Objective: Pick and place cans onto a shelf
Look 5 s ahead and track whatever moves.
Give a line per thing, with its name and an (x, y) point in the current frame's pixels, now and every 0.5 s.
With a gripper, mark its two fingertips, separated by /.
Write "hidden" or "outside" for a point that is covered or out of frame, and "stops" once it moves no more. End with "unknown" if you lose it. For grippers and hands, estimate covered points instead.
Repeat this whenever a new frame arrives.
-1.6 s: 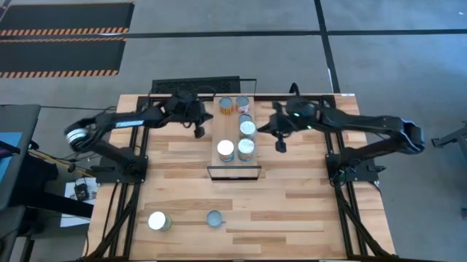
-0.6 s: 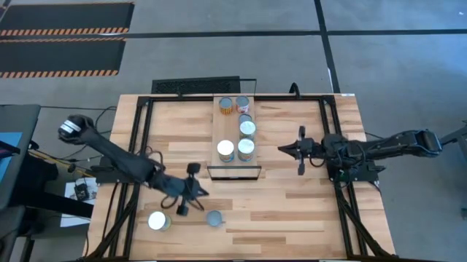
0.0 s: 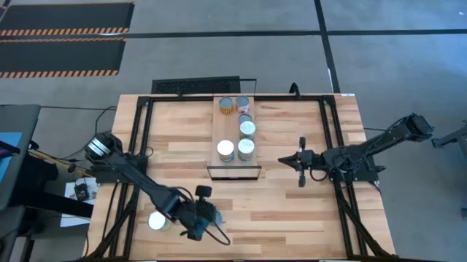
short blue can: (214, 218) (214, 217) (214, 216) (214, 216) (214, 215) (217, 198) (219, 175) (216, 117) (216, 114) (220, 118) (225, 121)
robot's left gripper: (213, 213)/(213, 216) (213, 222)/(211, 229) (215, 225)/(215, 227) (217, 220)/(216, 226) (214, 217)/(213, 223) (217, 218)/(217, 218) (220, 179)/(220, 179) (218, 121)/(218, 121) (218, 118)/(218, 118) (229, 122)/(229, 123) (227, 124)/(227, 124)
robot's right gripper: (278, 160)/(278, 160) (279, 164)/(279, 163) (279, 164)/(279, 163) (279, 164)/(279, 163) (279, 164)/(279, 163) (279, 164)/(279, 163) (279, 164)/(279, 163) (279, 164)/(279, 164) (277, 153)/(277, 153) (276, 148)/(276, 147) (276, 148)/(276, 147)

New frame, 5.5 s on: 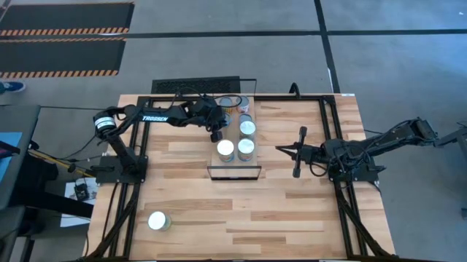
green can with silver lid: (159, 221) (159, 221) (159, 221) (159, 221) hidden hidden hidden (200, 123) (214, 126) (223, 129) (223, 132)
robot's left gripper: (227, 122)/(227, 125) (230, 124)/(230, 125) (208, 156)/(208, 156) (182, 194)/(182, 194) (166, 224)/(170, 227) (160, 221)/(166, 225) (176, 205)/(176, 205) (181, 138)/(181, 138) (215, 124)/(215, 124) (224, 131)/(224, 131) (222, 135)/(222, 135)
robot's right gripper: (276, 148)/(276, 147) (276, 150)/(276, 150) (276, 154)/(276, 154) (276, 156)/(276, 155) (275, 157)/(275, 156) (276, 160)/(276, 160) (276, 160)/(276, 160) (276, 159)/(276, 159) (275, 154)/(275, 153) stops

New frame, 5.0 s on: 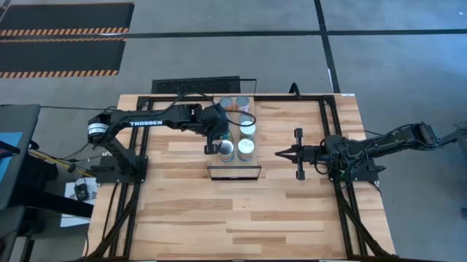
robot's left gripper: (222, 135)/(222, 135) (224, 133)/(224, 134) (228, 130)/(228, 131) (234, 130)/(234, 130) (230, 127)/(230, 127) (228, 125)/(228, 125) (222, 127)/(222, 127) (211, 133)/(211, 133) (200, 137)/(200, 137) (190, 139)/(190, 139) (184, 139)/(184, 139)
robot's right gripper: (275, 154)/(275, 154) (275, 154)/(275, 154) (275, 154)/(275, 154) (275, 155)/(275, 154) (275, 155)/(275, 154) (275, 155)/(275, 154) (275, 152)/(275, 152) (275, 137)/(275, 137) (280, 132)/(280, 132) (284, 132)/(284, 132) (289, 137)/(289, 137)

